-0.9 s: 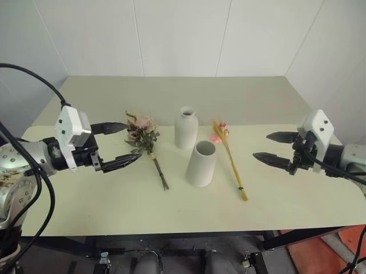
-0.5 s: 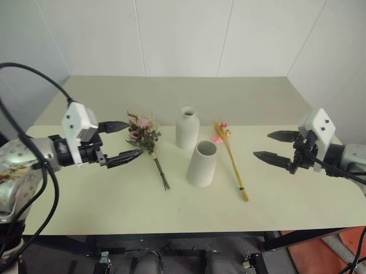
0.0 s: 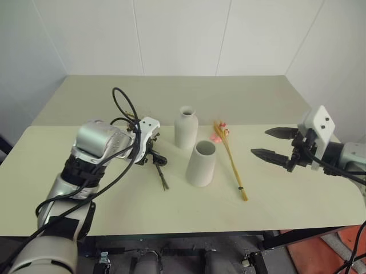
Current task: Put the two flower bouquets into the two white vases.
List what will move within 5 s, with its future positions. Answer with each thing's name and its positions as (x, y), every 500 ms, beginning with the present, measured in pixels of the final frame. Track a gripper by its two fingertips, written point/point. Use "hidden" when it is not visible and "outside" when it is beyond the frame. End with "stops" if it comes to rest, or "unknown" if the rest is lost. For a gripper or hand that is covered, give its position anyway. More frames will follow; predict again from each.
pink rose bouquet: (146, 143) (150, 140) (167, 92) (185, 44) (202, 16) (209, 34) (202, 58) (195, 72) (193, 75) stops
yellow wheat bouquet with pink flowers: (230, 154) (230, 154) (230, 154) (230, 154) (230, 154) (230, 154) (230, 154) (230, 154) (230, 154) (231, 153) (259, 98)
left gripper: (145, 155)/(162, 159) (151, 159)/(156, 159) (168, 118)/(172, 119) (185, 78)/(189, 79) (200, 56)/(204, 58) (203, 77)/(207, 79) (199, 94)/(203, 96) (166, 108)/(177, 120) (141, 124)/(149, 151) (139, 131)/(143, 165) (143, 130)/(146, 164)
right gripper: (264, 132)/(250, 150) (263, 130)/(249, 149) (264, 130)/(249, 149) (264, 130)/(248, 150) (266, 132)/(249, 151) (269, 131)/(252, 151) (269, 131)/(252, 150) (261, 135)/(245, 152) (244, 145)/(229, 156) (232, 153)/(224, 157) (252, 109)/(249, 112)

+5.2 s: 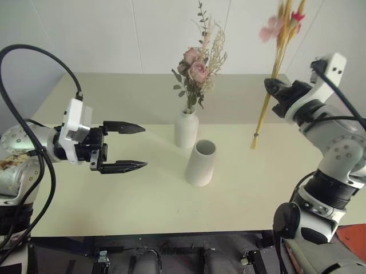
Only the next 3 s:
yellow wheat bouquet with pink flowers: (277, 62) (256, 49) (227, 50) (212, 52) (209, 69) (210, 83) (208, 94)
left gripper: (146, 130)/(148, 164) (146, 129)/(148, 162) (144, 128)/(146, 161) (144, 128)/(145, 160) (144, 127)/(146, 159) (143, 129)/(145, 161) (137, 137)/(141, 166)
right gripper: (266, 79)/(264, 82) (244, 68)/(241, 70) (217, 71)/(214, 72) (203, 73)/(200, 75) (205, 88)/(201, 91) (222, 113)/(212, 122) (245, 140)/(232, 155)

